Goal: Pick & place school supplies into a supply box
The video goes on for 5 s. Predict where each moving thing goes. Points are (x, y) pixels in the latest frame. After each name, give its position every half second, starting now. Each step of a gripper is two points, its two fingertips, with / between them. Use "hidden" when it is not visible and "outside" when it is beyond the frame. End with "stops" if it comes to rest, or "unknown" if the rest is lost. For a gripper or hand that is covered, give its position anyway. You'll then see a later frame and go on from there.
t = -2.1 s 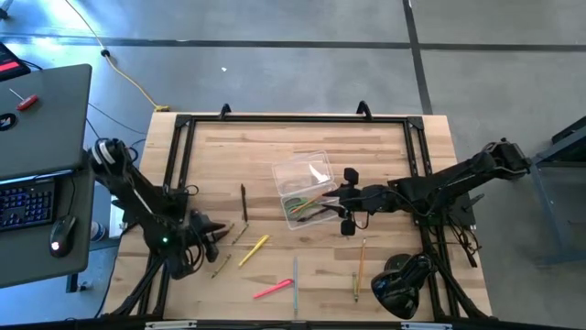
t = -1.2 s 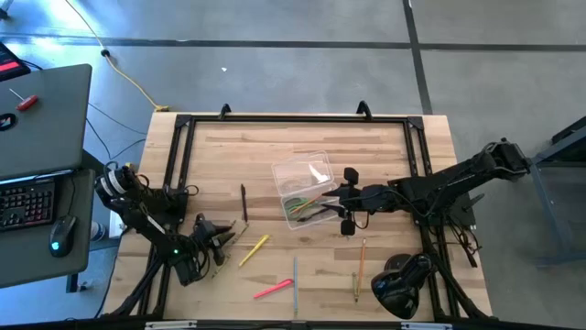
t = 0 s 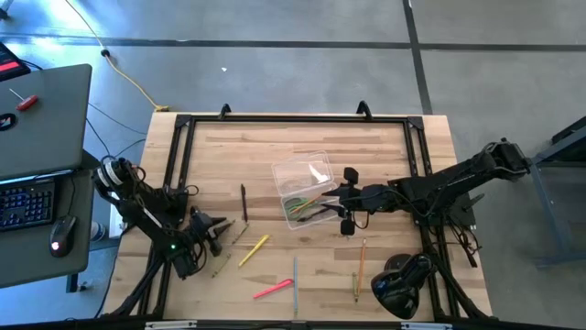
short grey-brown pencil: (225, 231) (225, 230) (225, 229) (225, 229) (225, 229) (227, 228) (243, 228) (290, 211) (307, 206) stops
robot's left gripper: (226, 219)/(230, 225) (228, 221)/(232, 227) (229, 222)/(233, 229) (229, 222)/(233, 228) (229, 222)/(233, 228) (232, 222)/(233, 223) (248, 221)/(249, 222) (295, 209)/(296, 210) (314, 202)/(315, 204) (315, 201)/(317, 206) (307, 208)/(308, 212)
robot's right gripper: (321, 204)/(322, 197) (321, 204)/(322, 197) (321, 205)/(322, 197) (321, 205)/(322, 197) (321, 205)/(322, 197) (321, 205)/(322, 197) (321, 205)/(322, 197) (321, 203)/(322, 196) (333, 193)/(336, 187) stops

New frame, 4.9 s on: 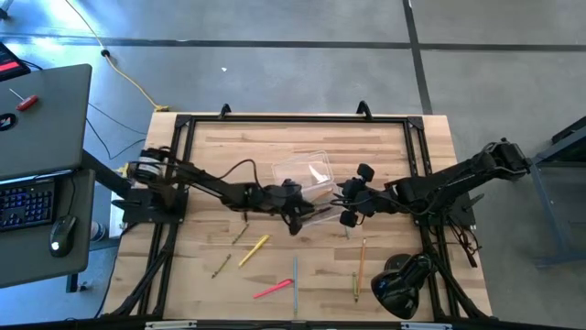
robot's left gripper: (313, 207)/(314, 211) (285, 225)/(285, 228) (261, 250)/(262, 253) (242, 264)/(244, 267) (237, 272)/(239, 274) (242, 267)/(243, 270) (242, 267)/(244, 270) (243, 260)/(247, 268) (227, 262)/(231, 270) (226, 258)/(230, 265) (223, 256)/(227, 263)

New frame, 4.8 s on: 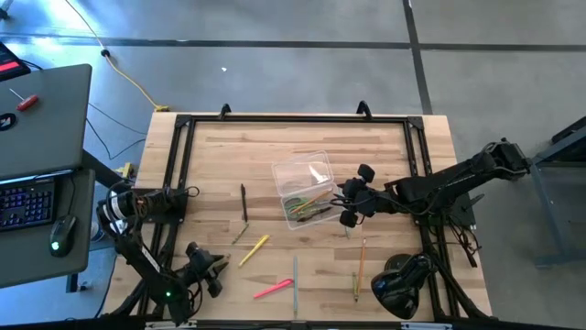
yellow-green patterned pencil: (221, 266) (221, 266) (222, 265) (226, 255) (237, 241) (273, 218) (307, 204) (308, 209) stops
robot's left gripper: (223, 256)/(228, 263) (228, 252)/(232, 259) (230, 253)/(233, 258) (231, 253)/(232, 255) (243, 231)/(245, 233) (292, 215)/(293, 216) (312, 197)/(313, 199) (316, 196)/(319, 202) (298, 190)/(300, 195) (278, 201)/(280, 205) (248, 212)/(252, 216)
robot's right gripper: (334, 194)/(337, 188) (334, 194)/(337, 188) (333, 204)/(335, 197) (333, 210)/(334, 203) (327, 203)/(329, 196) (325, 210)/(325, 203) stops

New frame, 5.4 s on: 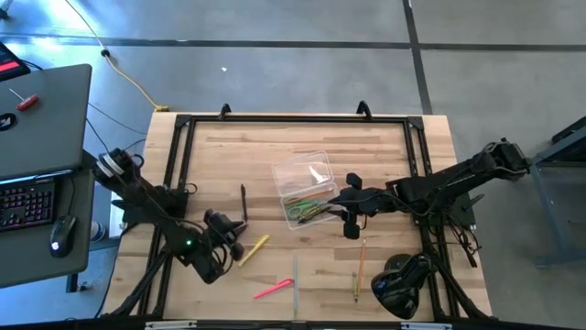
olive patterned pencil: hidden (240, 234) (240, 234) (240, 234) (240, 234) (241, 234) (242, 233) (246, 231) (250, 230) (274, 226) (312, 208)
robot's left gripper: (243, 222)/(246, 226) (246, 226)/(249, 230) (248, 225)/(251, 229) (252, 227)/(255, 231) (247, 226)/(250, 230) (245, 225)/(249, 228) (247, 224)/(251, 228) (248, 222)/(251, 226) (253, 224)/(253, 225) (282, 220)/(283, 221) (315, 202)/(316, 204)

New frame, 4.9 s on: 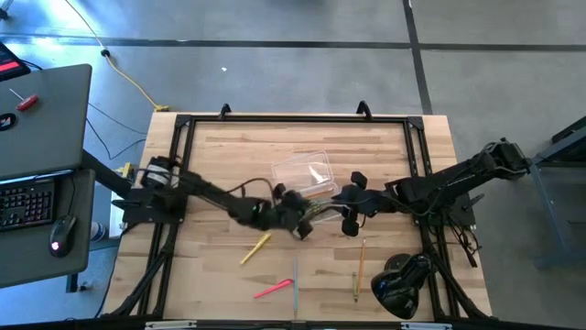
mint green pen: (345, 217) (345, 215) (345, 213) (344, 210) (345, 209) (346, 208) (349, 205) (353, 208) stops
robot's left gripper: (310, 202)/(311, 204) (318, 202)/(320, 205) (318, 200)/(321, 205) stops
robot's right gripper: (330, 207)/(331, 200) (335, 222)/(335, 215) (332, 219)/(332, 212) (344, 214)/(347, 208) (343, 225)/(347, 219) (352, 223)/(355, 218) (360, 226)/(363, 220) (374, 225)/(378, 219) stops

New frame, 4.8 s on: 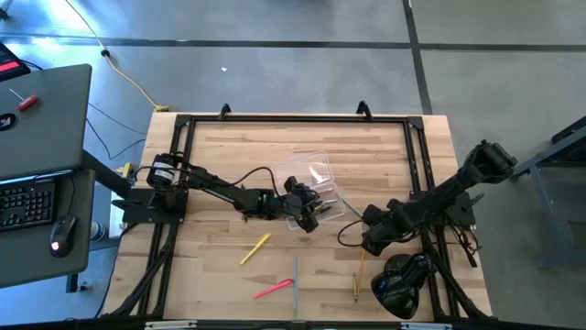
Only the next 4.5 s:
mint green pen: (355, 211) (355, 211) (356, 212) (354, 209) (348, 209) (342, 209) (325, 211) (310, 206) stops
robot's left gripper: (319, 197)/(322, 202) (319, 197)/(322, 202) (319, 197)/(322, 202) (319, 197)/(322, 202) (319, 197)/(322, 202) (315, 197)/(317, 203) (295, 182)/(298, 188) (283, 174)/(287, 179) stops
robot's right gripper: (375, 230)/(378, 225) (373, 232)/(377, 227) (375, 228)/(376, 225) (372, 222)/(372, 222) (373, 206)/(373, 206) (361, 209)/(361, 209) (342, 215)/(342, 215) (339, 206)/(339, 206) stops

